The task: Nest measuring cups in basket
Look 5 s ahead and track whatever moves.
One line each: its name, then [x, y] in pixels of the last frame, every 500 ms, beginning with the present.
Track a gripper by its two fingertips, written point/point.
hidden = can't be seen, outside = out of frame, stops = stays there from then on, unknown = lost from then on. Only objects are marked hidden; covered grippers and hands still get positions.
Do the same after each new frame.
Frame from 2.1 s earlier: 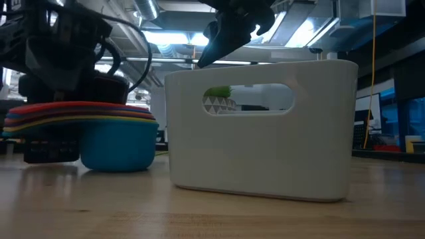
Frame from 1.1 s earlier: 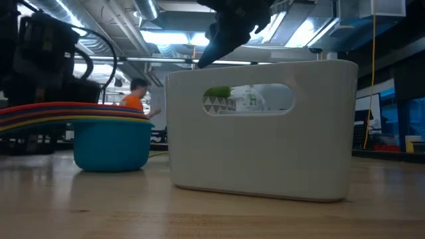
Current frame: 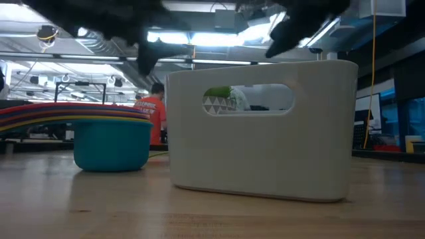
green measuring cup: [186, 153] [186, 153] [186, 153] [186, 153] [186, 153] [186, 153] [186, 153] [186, 153] [185, 152] [184, 151] [181, 141]
robot's left gripper: [189, 50]/[190, 29] [210, 19]/[214, 2] [190, 41]/[193, 24] [201, 98]/[202, 89] [201, 130]/[204, 127] [201, 142]/[205, 141] [196, 147]/[200, 148] [193, 147]/[200, 147] [189, 154]/[195, 155] [191, 154]/[192, 154] [194, 147]/[194, 147]
robot's right gripper: [272, 53]/[266, 58] [293, 70]/[287, 75] [295, 76]/[289, 81] stops

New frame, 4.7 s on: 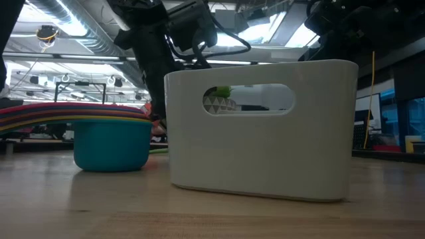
green measuring cup: [184, 151] [179, 135] [168, 90] [129, 56] [94, 36] [87, 70] [82, 96] [80, 105] stops
robot's left gripper: [193, 153]/[194, 153] [190, 134]/[190, 134] [172, 96]/[173, 95] [138, 54]/[139, 54] [116, 55]/[116, 55] [108, 88]/[109, 87] [105, 103]/[108, 102] [101, 107]/[117, 102] [100, 107]/[120, 100] [101, 107]/[121, 100] [90, 109]/[114, 100]

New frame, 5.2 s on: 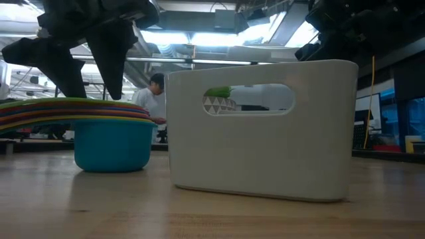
robot's left gripper: [87, 110]/[117, 99] [82, 111]/[122, 97] [90, 106]/[125, 89] [103, 88]/[135, 60] [54, 77]/[71, 39] [47, 83]/[49, 48] [66, 118]/[72, 73] [61, 126]/[63, 78] [51, 124]/[54, 72] [51, 137]/[52, 83] [60, 144]/[59, 83]

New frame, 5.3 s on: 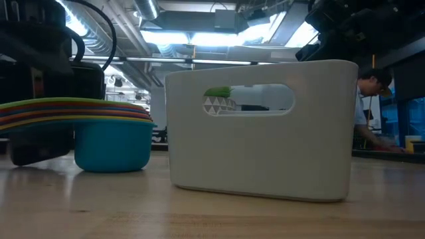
stack of nested colorful measuring cups: [88, 133] [89, 133] [90, 133] [91, 133] [95, 133] [94, 131] [91, 131] [101, 101] [139, 64] [191, 35] [229, 39]
green measuring cup: [80, 106] [81, 106] [82, 106] [83, 106] [87, 106] [85, 104] [82, 102] [88, 72] hidden hidden hidden
robot's left gripper: [67, 142]/[65, 79] [71, 142]/[69, 78] [76, 140]/[75, 77] [78, 140]/[77, 77] [83, 140]/[83, 79] [73, 133]/[71, 82] [72, 124]/[71, 93] [76, 111]/[75, 93] [139, 25]/[137, 7] outside [244, 23]/[246, 6]

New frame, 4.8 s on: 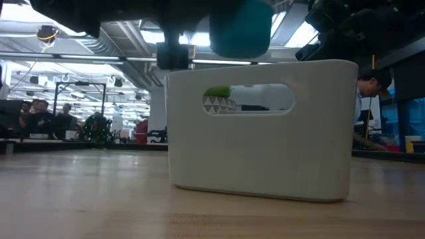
stack of nested colorful measuring cups: [222, 18] [239, 71] [247, 91] [241, 110] [231, 112] [230, 111] [230, 108] [229, 105] stops
green measuring cup: hidden [237, 38] [249, 60] [249, 80] [246, 82] [248, 83] hidden hidden hidden hidden hidden
white plastic basket: [262, 130] [262, 130] [262, 130] [255, 127] [246, 121] [247, 123] [228, 108] [211, 90] [214, 90] [216, 89] [218, 87]
robot's left gripper: outside [255, 50]/[257, 34] [267, 74]/[269, 57] [260, 103]/[264, 87] [259, 107]/[265, 85] [258, 112]/[266, 80] [255, 118]/[266, 77] [246, 133]/[259, 90] [246, 131]/[260, 88] [247, 129]/[260, 86] [248, 125]/[260, 87]
robot's right gripper: [294, 75]/[287, 78] [294, 75]/[287, 78] [294, 75]/[287, 78] [294, 75]/[287, 78] [294, 75]/[287, 78] [294, 75]/[287, 78] [294, 75]/[287, 78] [294, 75]/[287, 78] [296, 70]/[287, 73] [313, 42]/[297, 49] [297, 62]/[283, 68]

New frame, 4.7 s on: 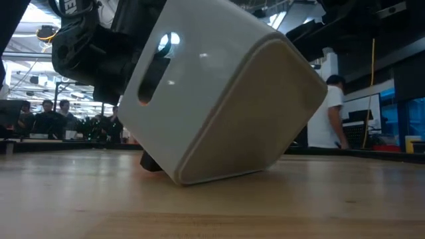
stack of nested colorful measuring cups: [231, 105] [230, 104] [230, 101] [232, 95] [230, 100] [232, 100] [235, 99] [237, 103] [240, 108] [242, 103] [245, 89]
green measuring cup: hidden hidden hidden hidden hidden hidden hidden hidden [260, 95] [262, 82] [264, 64]
white plastic basket: [218, 88] [218, 86] [224, 84] [244, 90] [223, 89] [223, 89] [224, 88] [239, 93] [259, 99] [266, 102] [266, 112]
robot's left gripper: [248, 127]/[260, 86] [249, 121]/[260, 85] [253, 103]/[262, 66] [248, 102]/[258, 63] [252, 112]/[262, 77] [253, 115]/[263, 82] [252, 122]/[261, 96] [255, 117]/[260, 100] [254, 112]/[260, 96] [260, 92]/[264, 76] [264, 73]/[267, 56]
robot's right gripper: [305, 45]/[289, 51] [303, 68]/[287, 74] [304, 80]/[289, 85] [308, 88]/[293, 93] [303, 79]/[288, 85] [288, 70]/[277, 75] [285, 65]/[274, 70] [289, 69]/[278, 74] [291, 45]/[279, 52] [283, 50]/[272, 56] [280, 70]/[270, 77]

